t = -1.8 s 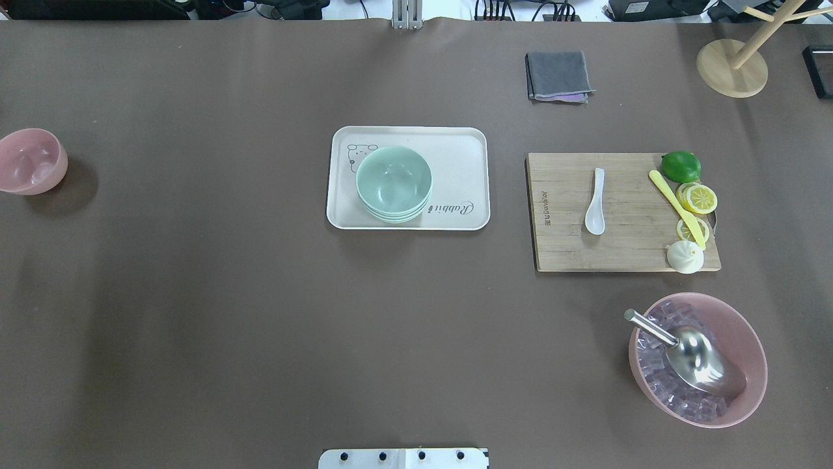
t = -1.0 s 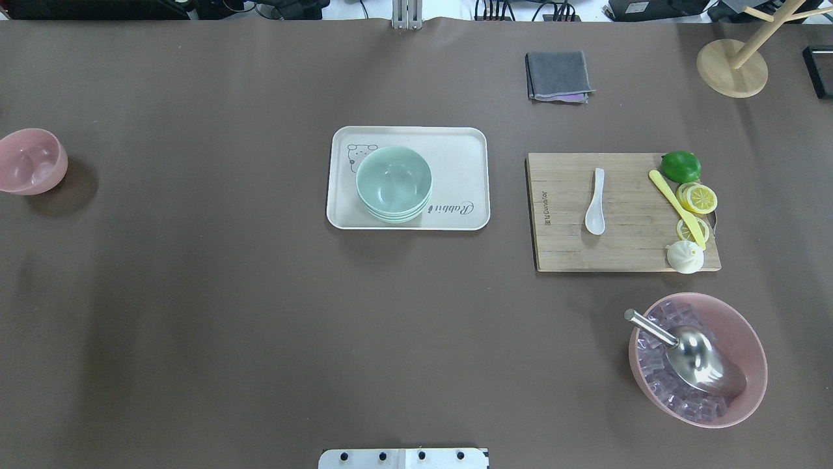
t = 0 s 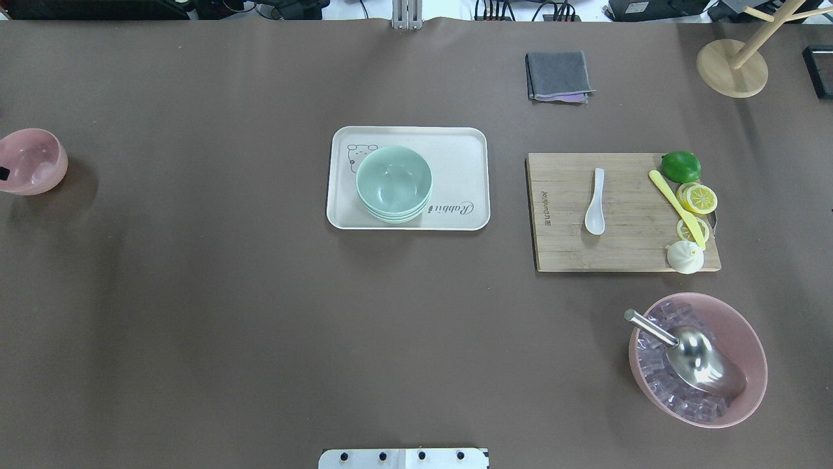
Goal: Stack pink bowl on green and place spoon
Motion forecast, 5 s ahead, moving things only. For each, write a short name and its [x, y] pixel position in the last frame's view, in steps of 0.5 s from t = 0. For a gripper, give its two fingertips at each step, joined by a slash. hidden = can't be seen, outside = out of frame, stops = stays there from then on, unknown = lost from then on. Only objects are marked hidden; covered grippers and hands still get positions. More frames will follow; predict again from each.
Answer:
small pink bowl: [29, 162] [36, 161] [130, 142] [269, 128] [367, 150] [388, 160] [392, 167] [397, 174] [395, 178] stops
white ceramic spoon: [596, 205] [596, 205] [596, 205] [596, 205] [596, 205] [596, 205] [596, 205] [596, 205] [596, 204] [590, 201] [504, 168]
robot's left gripper: outside/[4, 176] outside/[21, 183] [68, 129]/[70, 129] [232, 132]/[234, 132] [339, 158]/[342, 158] [360, 170]/[362, 170] [362, 176]/[364, 175] [361, 176]/[364, 176] [336, 176]/[378, 173] [327, 175]/[375, 172] [221, 171]/[269, 178]
robot's right gripper: outside outside [810, 211]/outside [698, 202]/[742, 199] [621, 214]/[667, 214] [606, 215]/[651, 214] [587, 209]/[632, 212] [573, 192]/[615, 196] [585, 193]/[603, 195] [588, 186]/[595, 187] [509, 150]/[517, 152]

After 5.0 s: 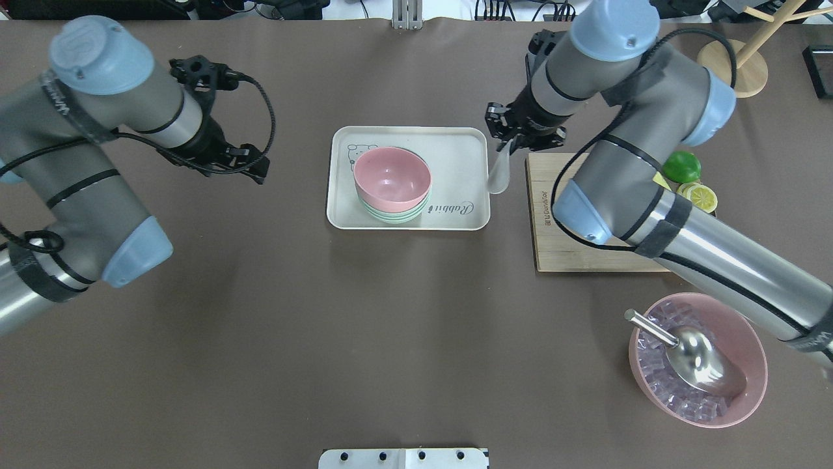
white ceramic spoon: [500, 167] [455, 170] [410, 173] [402, 165] stops
robot's left gripper: [215, 171]/[263, 178] [139, 164]/[186, 178] [136, 164]/[182, 178] [117, 157]/[164, 170] outside/[20, 163] outside outside outside outside outside outside
robot's right gripper: [503, 149]/[511, 151] [402, 140]/[410, 144] [396, 145]/[407, 151] [491, 134]/[531, 151] [751, 123]/[797, 125] outside outside outside stops

